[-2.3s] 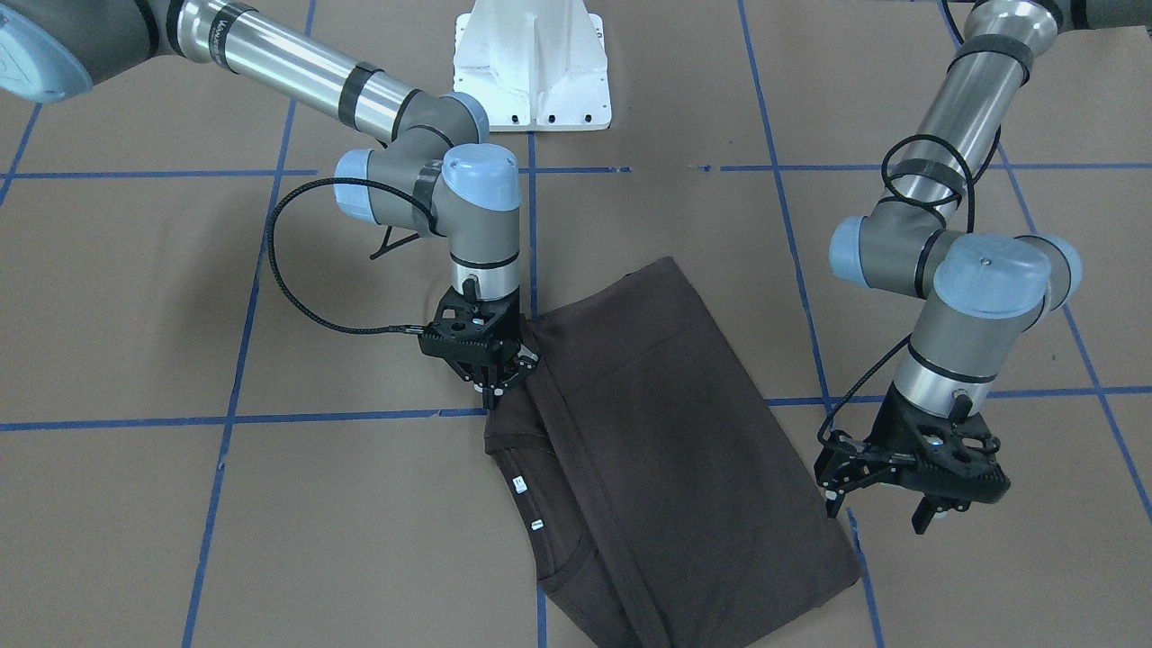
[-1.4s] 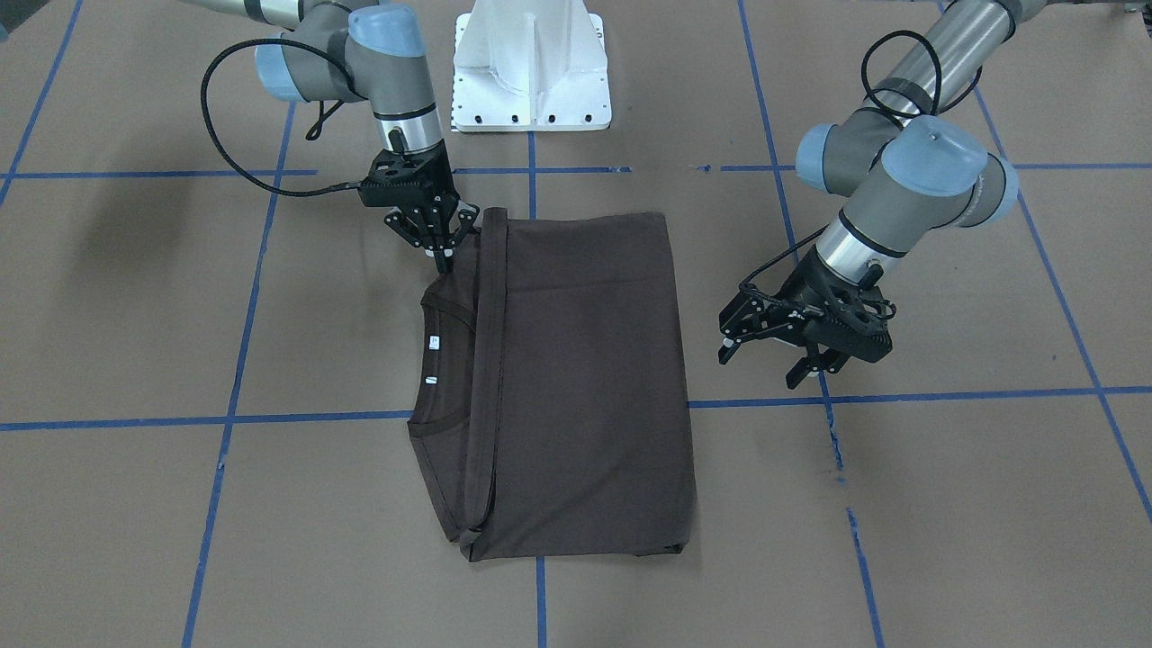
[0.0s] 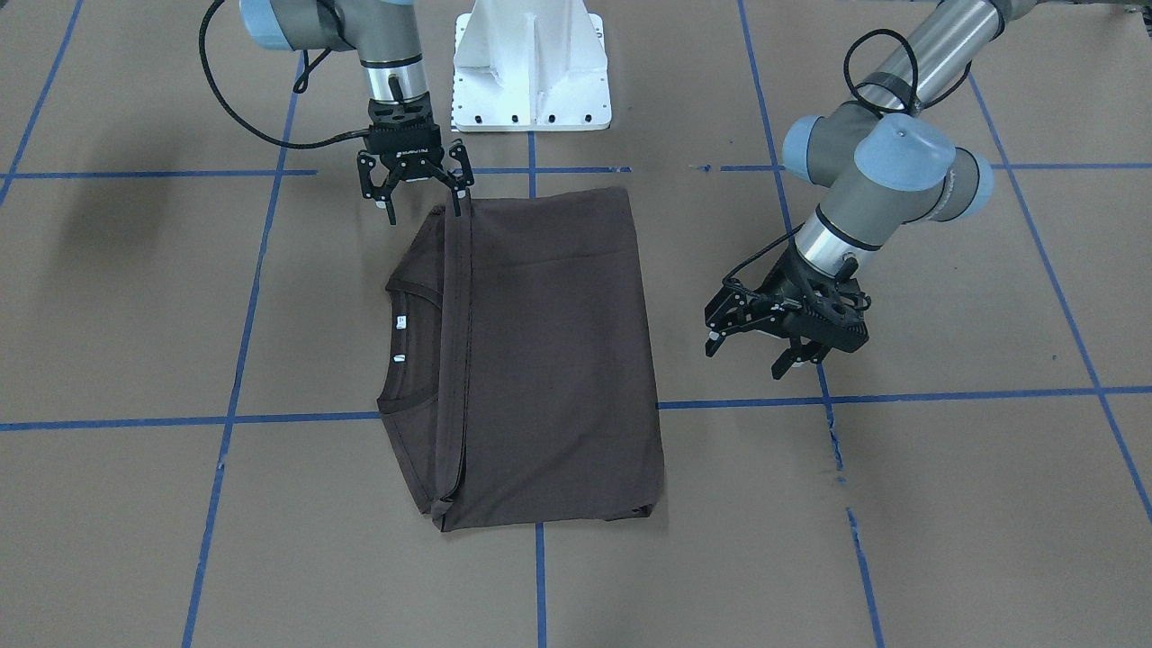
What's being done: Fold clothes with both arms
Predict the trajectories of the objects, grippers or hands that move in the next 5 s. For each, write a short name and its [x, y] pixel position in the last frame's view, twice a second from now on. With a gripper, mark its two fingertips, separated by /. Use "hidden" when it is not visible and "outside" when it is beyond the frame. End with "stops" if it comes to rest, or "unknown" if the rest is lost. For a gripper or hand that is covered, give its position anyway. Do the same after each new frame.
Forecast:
robot's right gripper: [457, 215]/[397, 223] [470, 192]/[432, 201] [469, 189]/[441, 196] [468, 191]/[446, 197] [465, 193]/[453, 196] [470, 192]/[457, 195] [468, 193]/[467, 193] [468, 193]/[467, 193] [441, 200]/[441, 200] [407, 200]/[406, 200] [423, 187]/[397, 190]

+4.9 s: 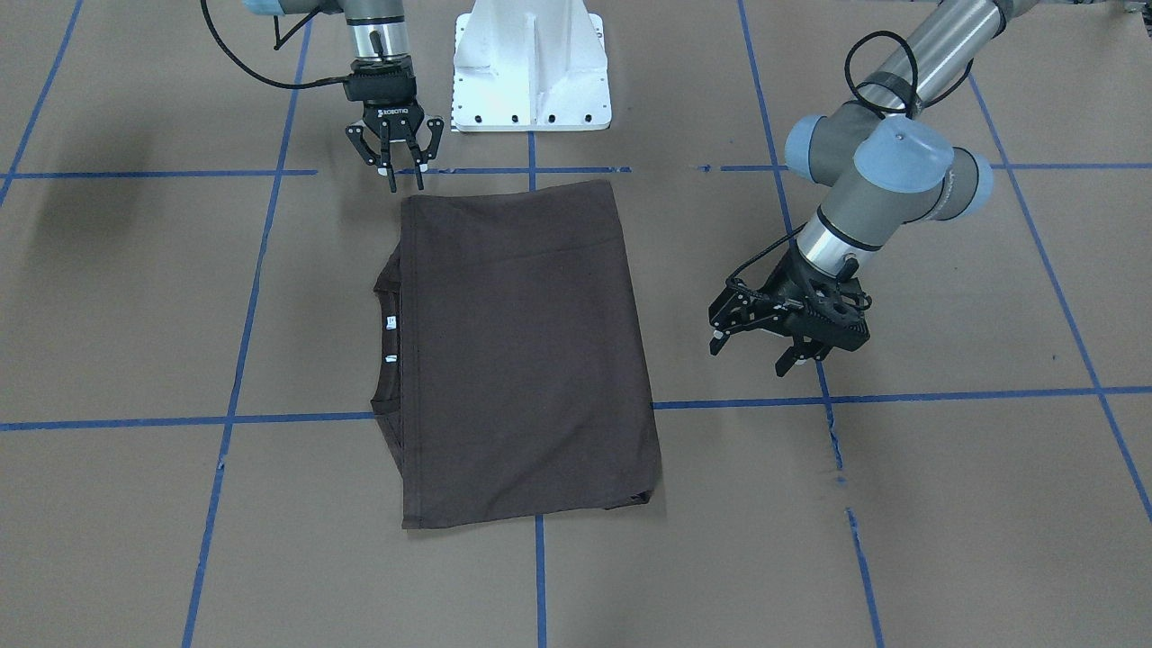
robot's left gripper: [774, 372]/[714, 352] [738, 347]/[680, 332] [660, 245]/[606, 241] [638, 196]/[593, 200] [619, 191]/[592, 194] [616, 189]/[590, 193] [605, 190]/[594, 191] stops
robot's right gripper: [418, 192]/[399, 194] [449, 163]/[391, 175] [449, 167]/[393, 178] stops

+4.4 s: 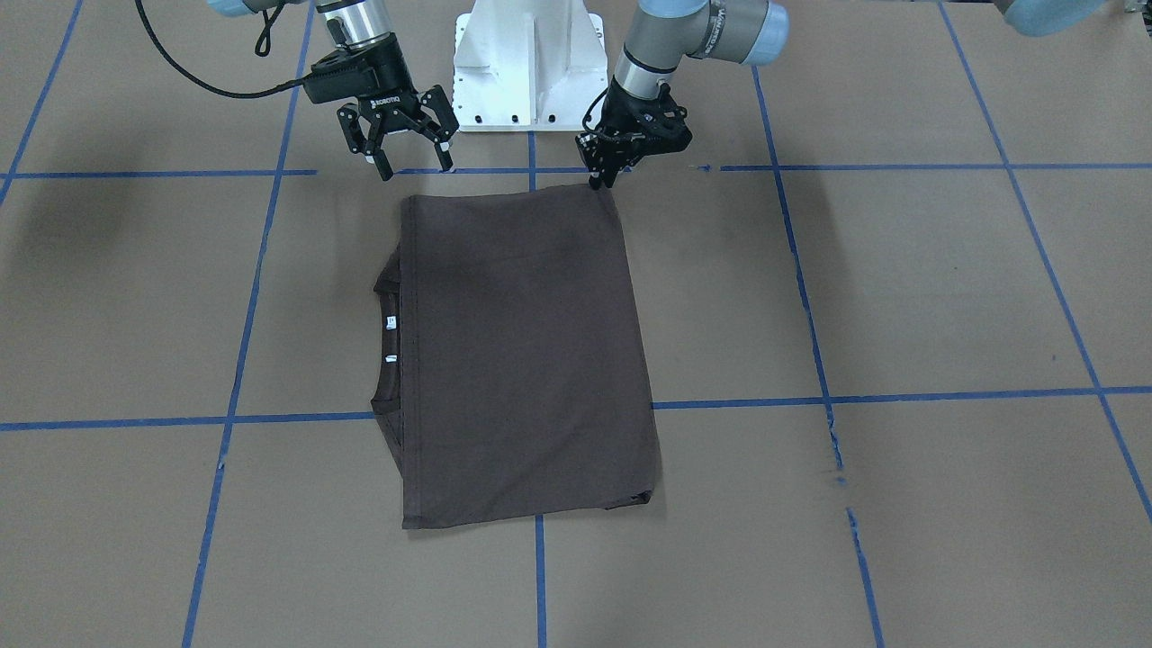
robot's right gripper: [447, 170]/[392, 180] [447, 171]/[392, 181] [447, 180]/[396, 183] [433, 188]/[385, 178] [449, 198]/[398, 190] [460, 212]/[410, 205] [457, 217]/[407, 209] [456, 219]/[407, 211] [453, 222]/[412, 215] [437, 223]/[432, 222] [438, 224]/[433, 224]

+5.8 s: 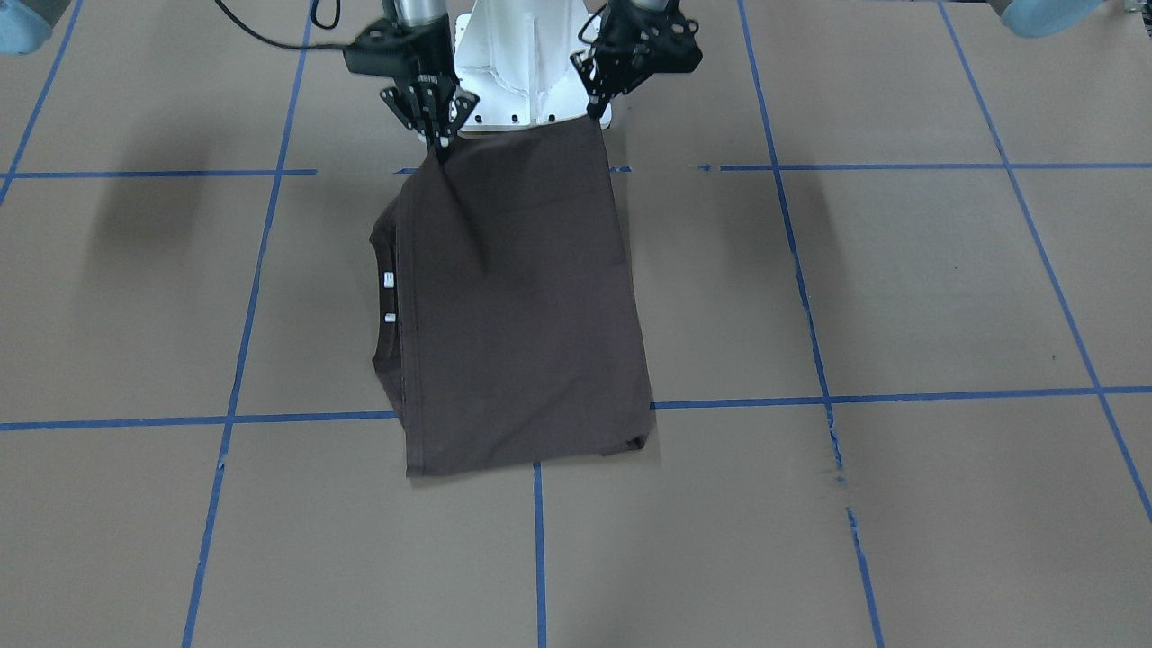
dark brown T-shirt: [515, 304] [512, 272] [508, 240] [509, 267] [508, 286] [506, 297] [503, 301] stops
robot's left gripper: [595, 113]/[593, 113] [613, 50]/[612, 50] [607, 79]/[606, 79] [619, 173]/[617, 173] [620, 270]/[618, 270] [626, 301]/[624, 301] [637, 311]/[632, 312] [666, 313]/[619, 310] [678, 308]/[615, 304] stops
robot's right gripper: [442, 158]/[438, 157] [426, 89]/[421, 88] [431, 111]/[426, 110] [441, 188]/[436, 186] [450, 296]/[446, 295] [455, 330]/[450, 328] [450, 336]/[442, 335] [483, 320]/[427, 315] [509, 285]/[446, 287] [488, 317]/[425, 318] [416, 400]/[348, 392]

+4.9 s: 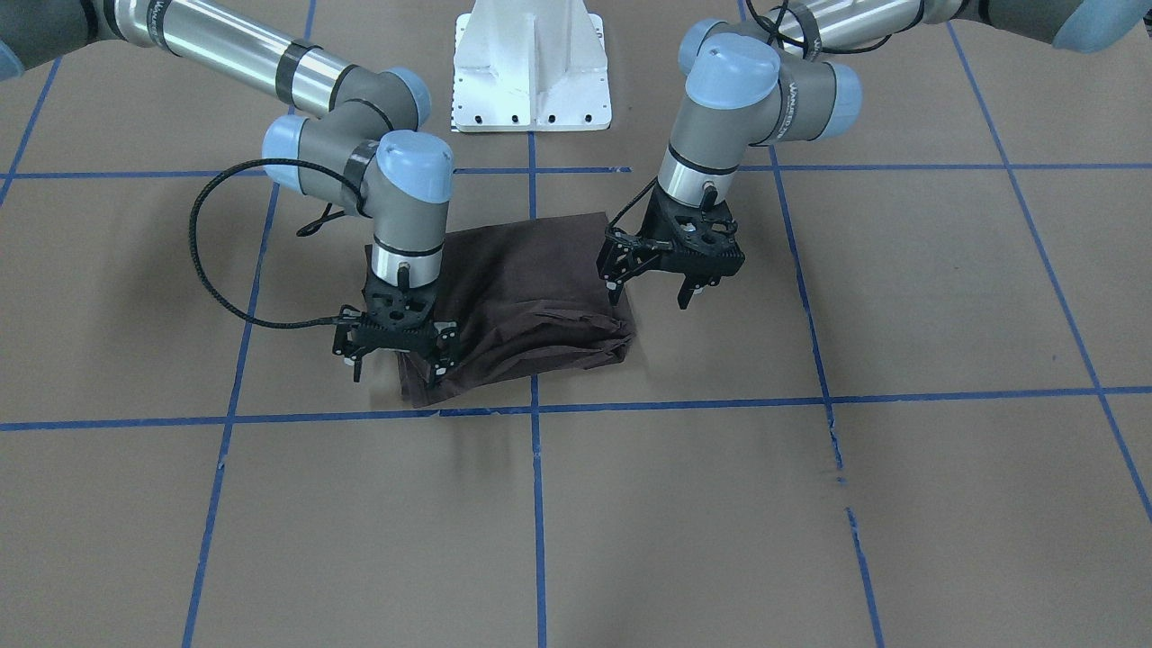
dark brown T-shirt: [502, 306] [502, 306] [502, 306] [502, 306] [502, 306] [502, 306] [502, 306] [502, 306] [514, 311] [528, 316] [542, 321]
robot's left gripper: [678, 306]/[615, 302] [669, 302]/[607, 299] [617, 272]/[557, 267] [592, 286]/[533, 285] [640, 341]/[580, 347] [708, 408]/[645, 417] [693, 387]/[629, 386] [662, 337]/[605, 337] [637, 335]/[618, 336] [636, 339]/[635, 339] [667, 365]/[666, 365]
robot's right gripper: [428, 386]/[361, 380] [359, 458]/[285, 445] [368, 453]/[292, 447] [364, 450]/[288, 443] stops

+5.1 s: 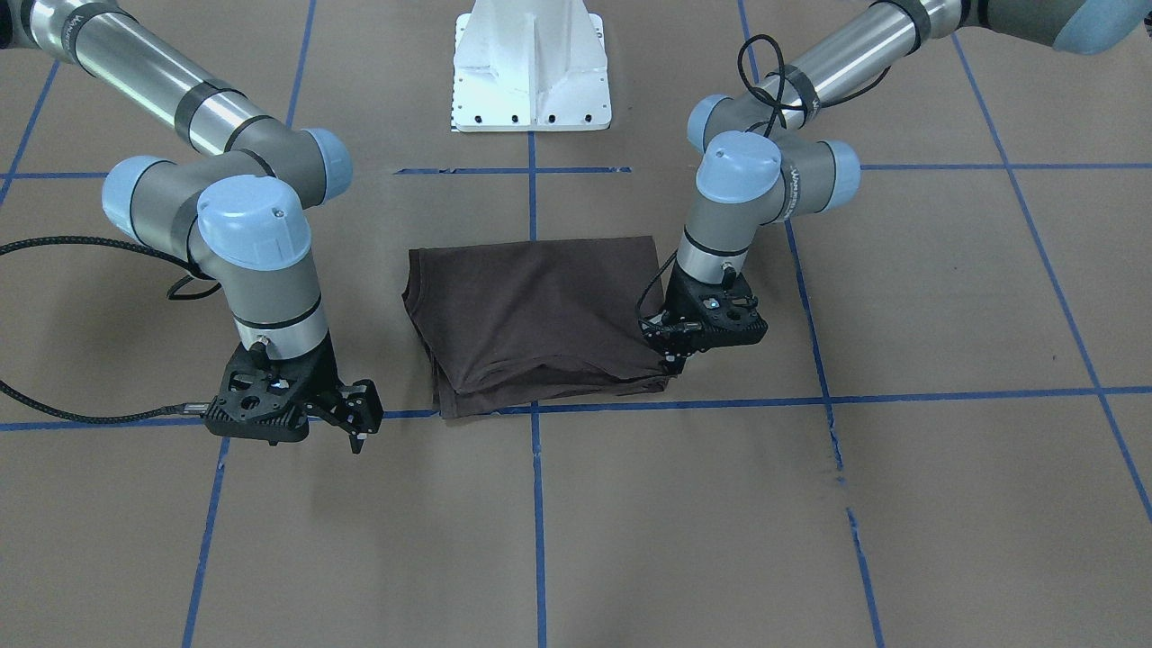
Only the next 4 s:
dark brown T-shirt: [544, 322] [555, 329] [565, 335] stops
robot's left gripper: [673, 370]/[671, 370] [703, 392]/[693, 393] [738, 394]/[682, 394] stops
robot's right gripper: [357, 448]/[282, 441] [385, 436]/[310, 431] [458, 403]/[388, 402] [494, 383]/[437, 385] [490, 387]/[448, 388] [486, 390]/[447, 390] [486, 391]/[454, 391] [491, 390]/[461, 391] [479, 391]/[475, 391]

